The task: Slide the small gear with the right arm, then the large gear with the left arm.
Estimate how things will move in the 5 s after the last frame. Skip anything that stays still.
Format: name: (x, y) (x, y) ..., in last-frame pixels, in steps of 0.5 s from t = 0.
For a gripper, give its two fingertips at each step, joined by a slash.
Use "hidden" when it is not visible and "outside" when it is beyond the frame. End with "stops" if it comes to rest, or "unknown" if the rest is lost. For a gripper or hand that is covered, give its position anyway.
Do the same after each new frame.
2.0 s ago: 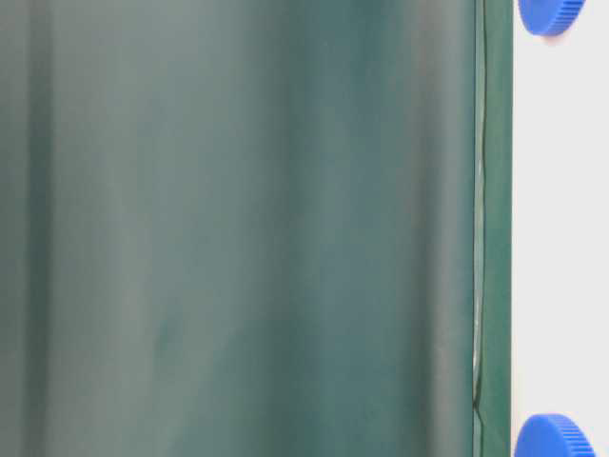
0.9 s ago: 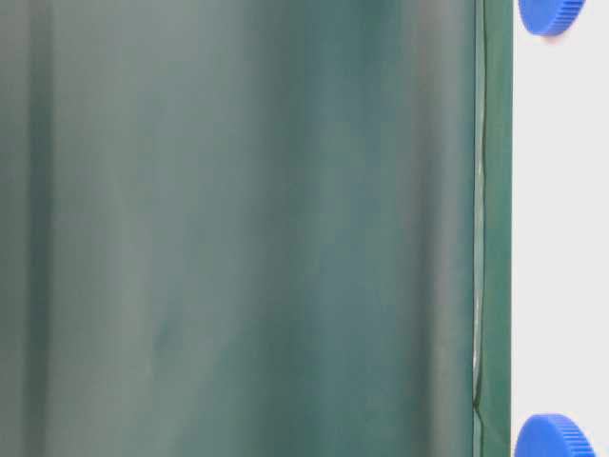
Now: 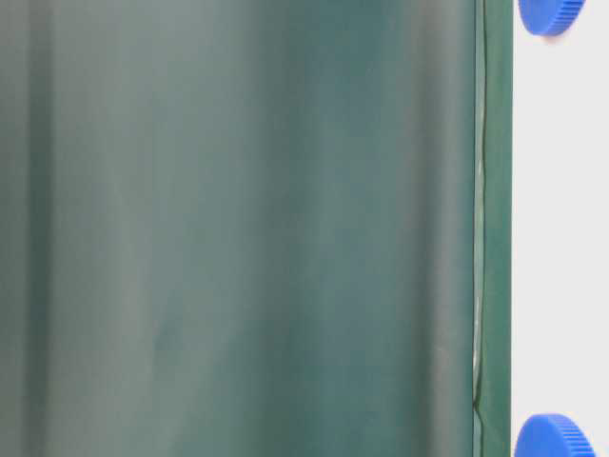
small blue gear: (550, 15) (550, 15) (550, 15) (550, 15) (550, 17) (550, 18) (550, 50) (554, 186) (556, 257) (558, 310) (559, 363)
right gripper: outside outside outside outside outside outside outside (526, 222)/(528, 215) (527, 264)/(529, 257) (528, 317)/(531, 310) (529, 371)/(532, 364)

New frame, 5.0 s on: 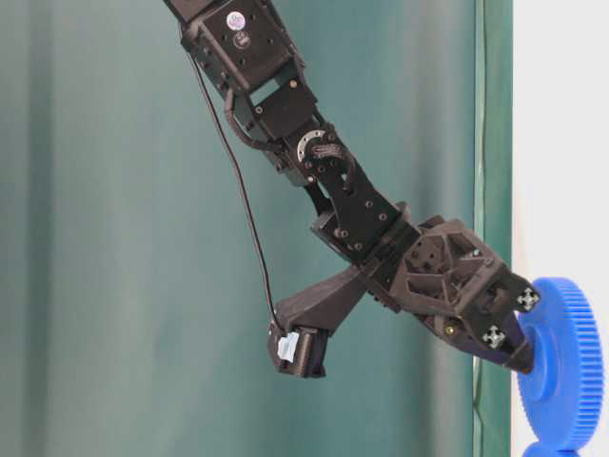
small blue gear: (559, 364) (561, 332) (560, 214) (561, 76) hidden hidden hidden hidden hidden hidden hidden
right gripper: (529, 371)/(532, 365) (531, 339)/(534, 332) (531, 219)/(533, 213) (532, 85)/(535, 78) outside outside outside outside outside outside outside

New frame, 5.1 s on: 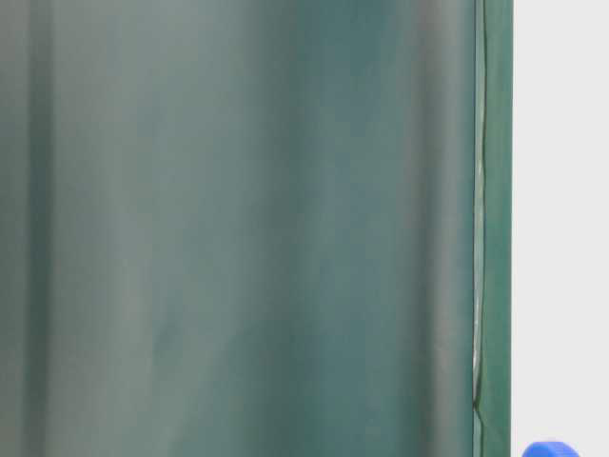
large blue gear: (550, 450) (550, 450) (550, 450) (550, 450) (550, 449) (551, 443) (556, 411) (566, 285) (569, 96) (569, 71) (568, 46)
left gripper: outside outside outside outside outside outside outside (533, 280)/(536, 287) (535, 94)/(538, 100) (536, 59)/(539, 66) (537, 25)/(541, 31)

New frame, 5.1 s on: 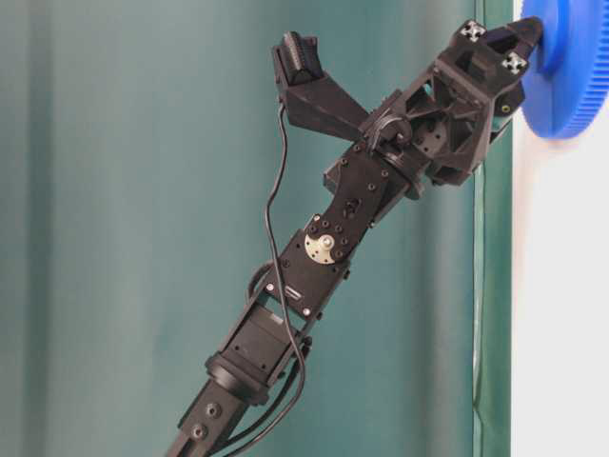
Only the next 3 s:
large blue gear: (568, 43) (569, 55) (569, 218) (564, 349) (561, 422) (560, 435) (560, 439)
left gripper: (538, 20)/(541, 27) (540, 33)/(543, 40) (538, 215)/(540, 222) outside outside outside outside

